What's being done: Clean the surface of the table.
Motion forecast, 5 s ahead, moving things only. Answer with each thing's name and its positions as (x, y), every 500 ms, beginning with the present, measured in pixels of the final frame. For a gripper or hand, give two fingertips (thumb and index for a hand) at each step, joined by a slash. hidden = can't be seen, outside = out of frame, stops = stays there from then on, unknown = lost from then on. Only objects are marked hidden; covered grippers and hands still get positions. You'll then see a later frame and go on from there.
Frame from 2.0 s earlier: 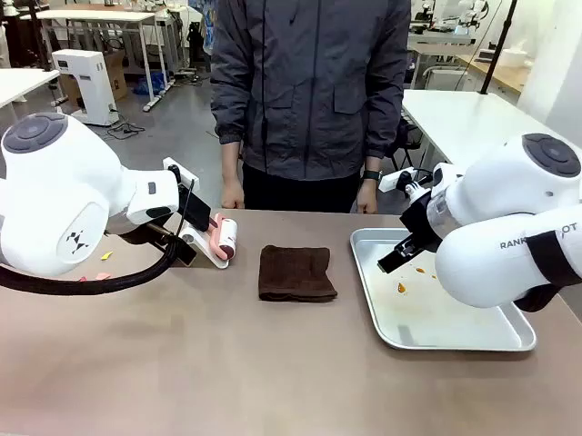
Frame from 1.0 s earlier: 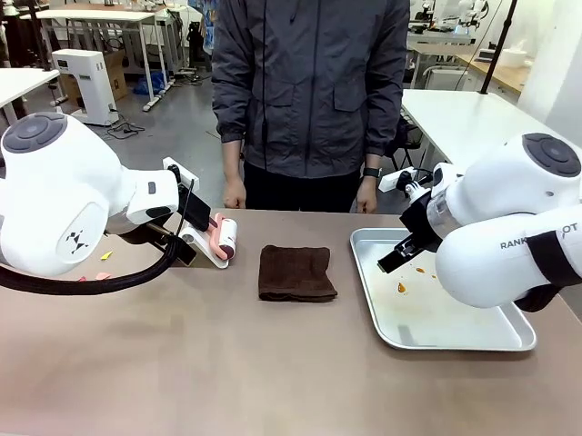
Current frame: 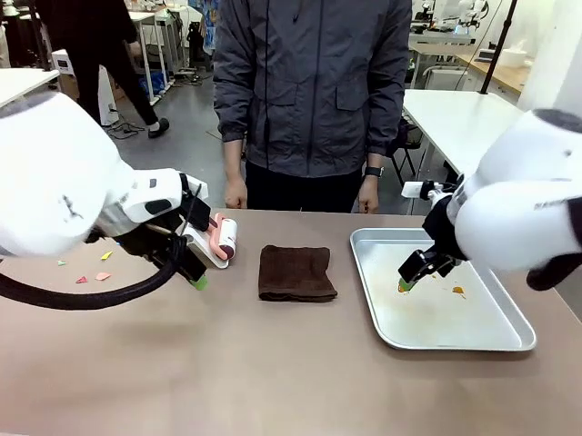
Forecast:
robot's left gripper: (203, 286)/(171, 270) (136, 236)/(107, 238) outside outside outside outside (24, 123)/(32, 166) (83, 126)/(68, 168) (144, 157)/(119, 193) (168, 188)/(139, 217) (170, 185)/(141, 214)
robot's right gripper: (439, 275)/(403, 285) (468, 267)/(436, 253) (573, 221)/(565, 181) outside outside outside (523, 231)/(502, 206) (420, 237)/(387, 217) (364, 272)/(326, 261) (354, 284)/(316, 276) (353, 284)/(315, 276)

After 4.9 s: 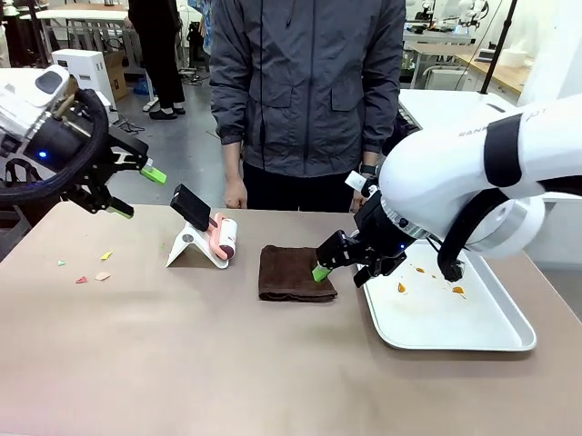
pink lint roller with black handle: (207, 223) (207, 223) (207, 223) (207, 223) (207, 223) (207, 223) (207, 223) (207, 223) (207, 221) (199, 220) (185, 221)
brown cloth: (296, 273) (296, 273) (296, 273) (296, 273) (296, 273) (296, 273) (296, 273) (294, 274) (294, 274) (301, 275) (313, 275)
robot's left gripper: (164, 183)/(135, 213) (188, 186)/(160, 214) (192, 186)/(163, 211) (196, 195)/(166, 218) (201, 195)/(171, 216) (205, 193)/(176, 214) (200, 201)/(183, 214) (197, 205)/(187, 211) (195, 205)/(188, 210) (197, 193)/(190, 198) (183, 193)/(177, 201)
robot's right gripper: (354, 284)/(316, 277) (335, 271)/(298, 265) (333, 263)/(296, 259) (331, 268)/(294, 263) (328, 271)/(291, 267) (330, 270)/(293, 266) (317, 272)/(308, 272) (311, 270)/(308, 270) (310, 270)/(306, 270) (308, 262)/(304, 261) (304, 236)/(301, 233)

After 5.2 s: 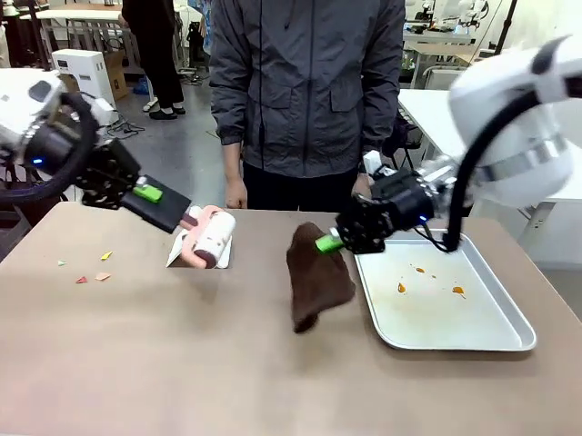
pink lint roller with black handle: (180, 222) (80, 228) (60, 225) (40, 222) (20, 219) stops
brown cloth: (318, 275) (403, 253) (437, 260) (472, 268) (507, 276) (507, 276) (507, 276) (507, 276) (507, 276) (489, 279) (474, 267)
hand on the right: (352, 210)/(358, 213) (351, 210)/(357, 213) (351, 210)/(357, 213) (351, 210)/(357, 213) (351, 210)/(357, 213) (365, 202)/(381, 213) (380, 194)/(404, 213) (380, 196)/(407, 218) stops
robot's left gripper: (158, 200)/(154, 208) (56, 211)/(56, 221) outside outside outside stops
robot's right gripper: (322, 254)/(320, 251) (406, 230)/(406, 226) (500, 222)/(502, 218) (523, 258)/(525, 254) (521, 261)/(522, 258) (521, 261)/(522, 258) (521, 261)/(522, 258) (521, 261)/(522, 258) (521, 261)/(522, 258) (496, 263)/(496, 260) (474, 253)/(472, 251)

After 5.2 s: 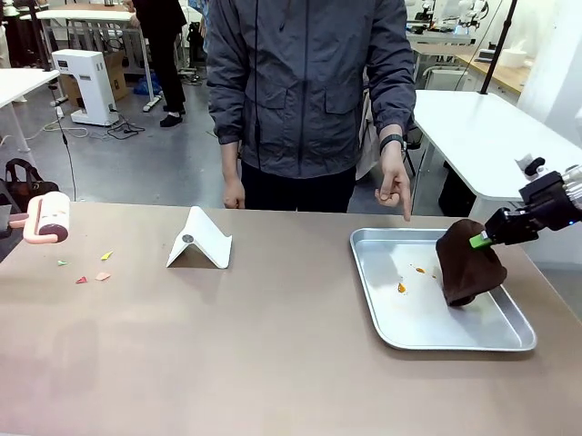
brown cloth: (468, 263) (466, 270) (463, 277) (440, 273) (425, 282) (417, 289) (431, 285) (447, 273) (458, 247) (498, 239) (539, 244)
hand on the left: (243, 207)/(236, 211) (240, 208)/(234, 211) (238, 208)/(231, 212) (225, 210)/(218, 214) (217, 213)/(211, 218) (212, 215)/(206, 220) (216, 210)/(209, 215) (225, 208)/(218, 211) (242, 208)/(236, 211) (252, 207)/(245, 210) (242, 208)/(236, 211)
hand on the right: (381, 198)/(407, 221) (374, 192)/(396, 215) (367, 186)/(385, 209) (346, 210)/(355, 214) (342, 210)/(350, 215) (338, 210)/(345, 215) (337, 209)/(344, 212) (340, 210)/(347, 212) (351, 211)/(358, 213) (365, 212)/(372, 215) (350, 213)/(357, 216)
robot's right gripper: (475, 246)/(472, 245) (485, 249)/(482, 248) (458, 269)/(456, 268) (425, 267)/(423, 266) (403, 277)/(401, 275) (398, 293)/(396, 292) (421, 288)/(419, 287) (442, 269)/(440, 267) (454, 231)/(455, 228) (500, 217)/(503, 213) (557, 217)/(561, 212)

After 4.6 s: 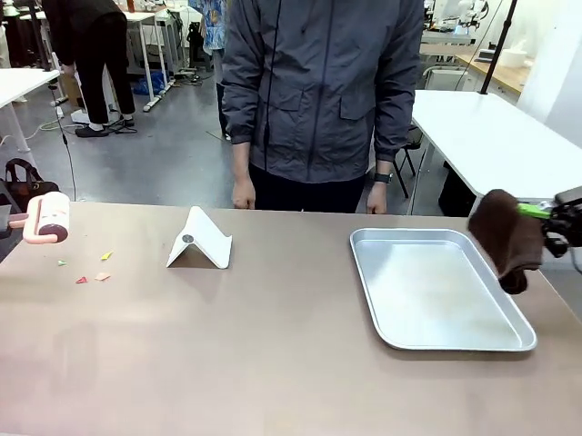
pink lint roller with black handle: (20, 219) (20, 219) (20, 219) (20, 219) (20, 219) (20, 219) (22, 229) (13, 242) (12, 251) (23, 257) (42, 257)
brown cloth: (507, 239) (547, 245) (545, 247) stops
hand on the left: (253, 207)/(246, 210) (239, 208)/(233, 212) stops
hand on the right: (368, 213)/(375, 215) (346, 213)/(353, 216) (348, 212)/(355, 215) (350, 212)/(357, 215) (353, 212)/(359, 214) (353, 212)/(359, 214) (352, 212)/(359, 214) (351, 211)/(357, 214) stops
robot's left gripper: outside outside outside outside outside outside outside outside outside outside (10, 246)/(5, 254)
robot's right gripper: (514, 216)/(517, 211) (557, 224)/(560, 220) stops

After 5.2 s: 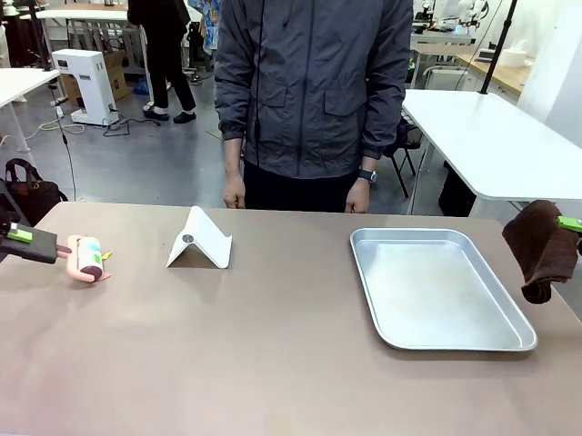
pink lint roller with black handle: (55, 253) (82, 245) (98, 233) (48, 213) (25, 233) (11, 257) (11, 254) (12, 254) (29, 229) (83, 185) (131, 167)
brown cloth: (541, 249) (541, 249) (541, 249) (541, 249) (541, 249) (541, 249) (541, 249) (540, 249) (502, 239) (397, 231) (321, 243)
red paper scrap: hidden (115, 256) (125, 245) (86, 223) (55, 242) (31, 265) (31, 263) (32, 263) (55, 242) (85, 214) hidden
peach paper scrap: (103, 276) (125, 260) (141, 246) (99, 222) (70, 238) (50, 259) (50, 257) (51, 256) (75, 237) (105, 212) hidden
yellow paper scrap: (106, 256) hidden hidden hidden hidden hidden hidden hidden hidden hidden (178, 195)
robot's left gripper: (27, 241)/(21, 249) (63, 233)/(57, 240) (79, 220)/(74, 228) (16, 196)/(18, 206) outside outside outside outside outside (47, 151)/(47, 162) (132, 150)/(124, 158)
robot's right gripper: (555, 228)/(558, 223) (555, 228)/(558, 223) (555, 228)/(558, 223) (555, 228)/(558, 223) (555, 228)/(558, 223) (555, 228)/(558, 223) (555, 228)/(558, 223) (555, 228)/(558, 223) (523, 220)/(525, 215) (394, 205)/(394, 201) (311, 232)/(310, 228)

